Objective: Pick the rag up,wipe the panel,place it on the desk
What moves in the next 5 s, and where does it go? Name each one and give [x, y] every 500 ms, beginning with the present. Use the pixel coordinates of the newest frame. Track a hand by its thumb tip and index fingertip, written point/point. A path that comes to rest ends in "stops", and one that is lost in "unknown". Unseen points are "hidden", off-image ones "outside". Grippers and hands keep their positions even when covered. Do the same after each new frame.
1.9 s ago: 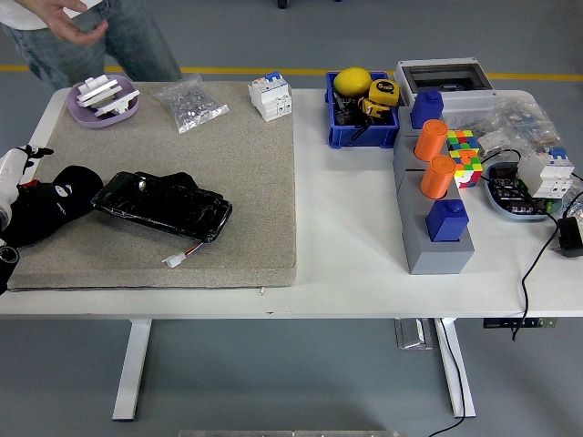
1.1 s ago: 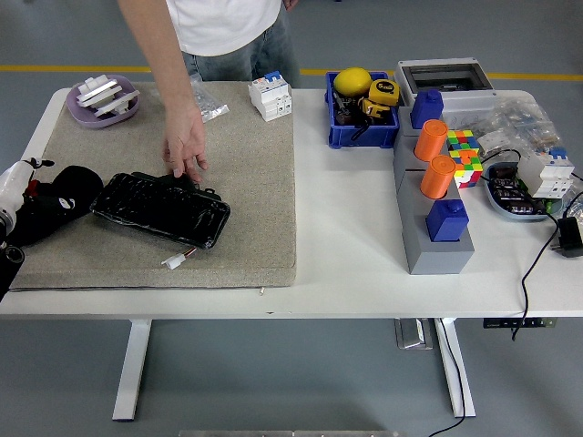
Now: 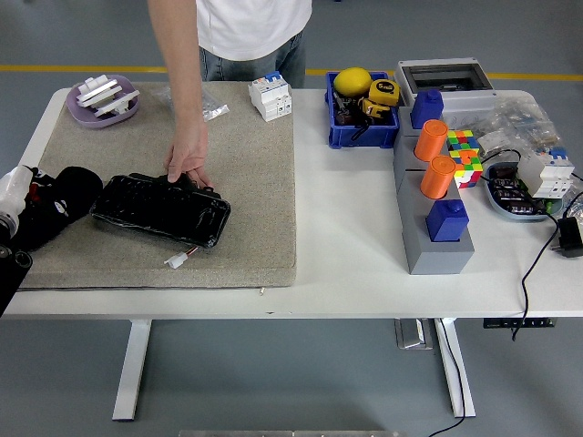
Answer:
black cloth rag: [53, 207] [49, 199] [42, 177] [68, 176] [94, 185] [131, 192] [169, 201] [200, 210] [199, 210] [160, 198] [106, 183]
white and black robot hand: [67, 209]/[51, 180] [56, 200]/[41, 178] [47, 180]/[30, 154] [72, 182]/[58, 151] [99, 192]/[87, 160] [136, 200]/[127, 168] [171, 211]/[167, 178] [202, 219]/[202, 185] [200, 218]/[200, 185] [162, 205]/[159, 172] [109, 189]/[98, 157]

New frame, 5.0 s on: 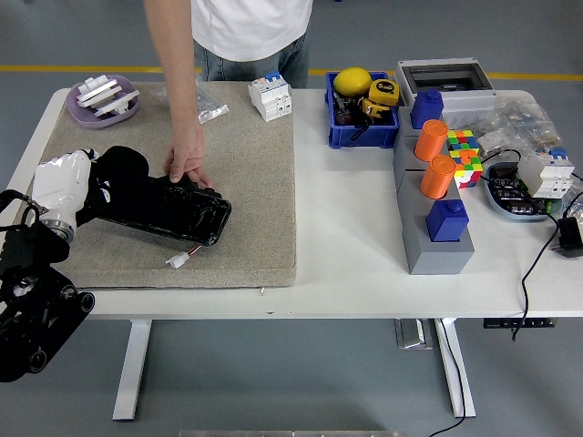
black cloth rag: [106, 183] [91, 186] [106, 189] [154, 198] [189, 209] [194, 211] [160, 201] [112, 193] [88, 189] [121, 193] [176, 207]
white and black robot hand: [109, 189]/[98, 157] [96, 192]/[84, 161] [111, 196]/[100, 164] [157, 206]/[151, 173] [192, 216]/[190, 183] [196, 218]/[194, 185] [162, 210]/[157, 177] [118, 201]/[107, 170] [94, 197]/[82, 167] [126, 201]/[116, 169] [178, 216]/[173, 182]

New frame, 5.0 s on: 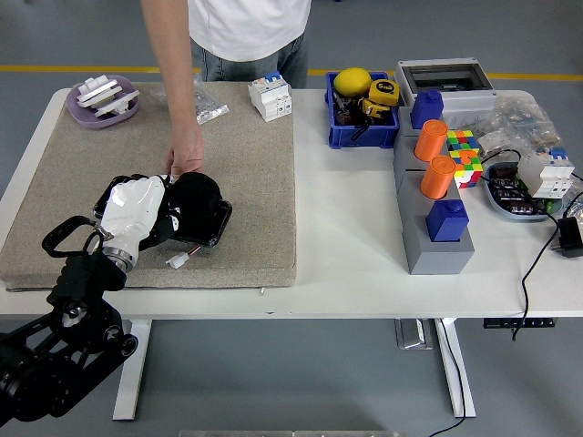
black cloth rag: [176, 207] [191, 213] [185, 210] [148, 198] [116, 196] [74, 188] [58, 190] [55, 205] [52, 209] stops
white and black robot hand: [178, 216]/[173, 182] [193, 221]/[191, 187] [187, 219]/[184, 186] [150, 207]/[143, 174] [120, 204]/[110, 172] [77, 195]/[67, 163] [64, 195]/[52, 164] [64, 205]/[55, 175] [66, 208]/[56, 175] [73, 201]/[58, 158] [76, 171]/[54, 137]
human hand on the left: [174, 181]/[196, 186] [175, 181]/[196, 185] [174, 181]/[196, 185] [173, 181]/[195, 186] [171, 181]/[195, 185] [173, 182]/[198, 186] [146, 1]/[128, 5] outside outside outside outside

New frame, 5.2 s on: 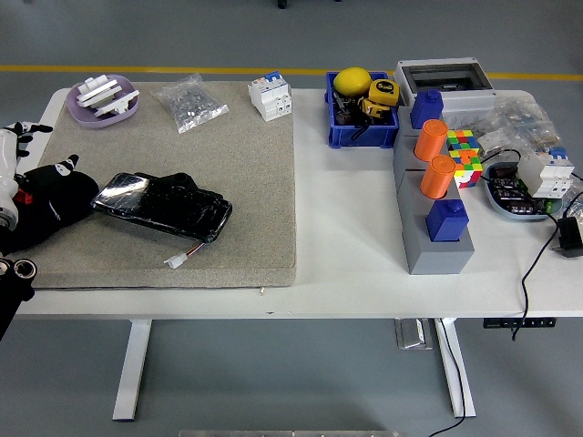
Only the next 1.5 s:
white and black robot hand: [77, 157]/[52, 129] [84, 131]/[59, 107] [84, 117]/[57, 92] [87, 111]/[60, 86]

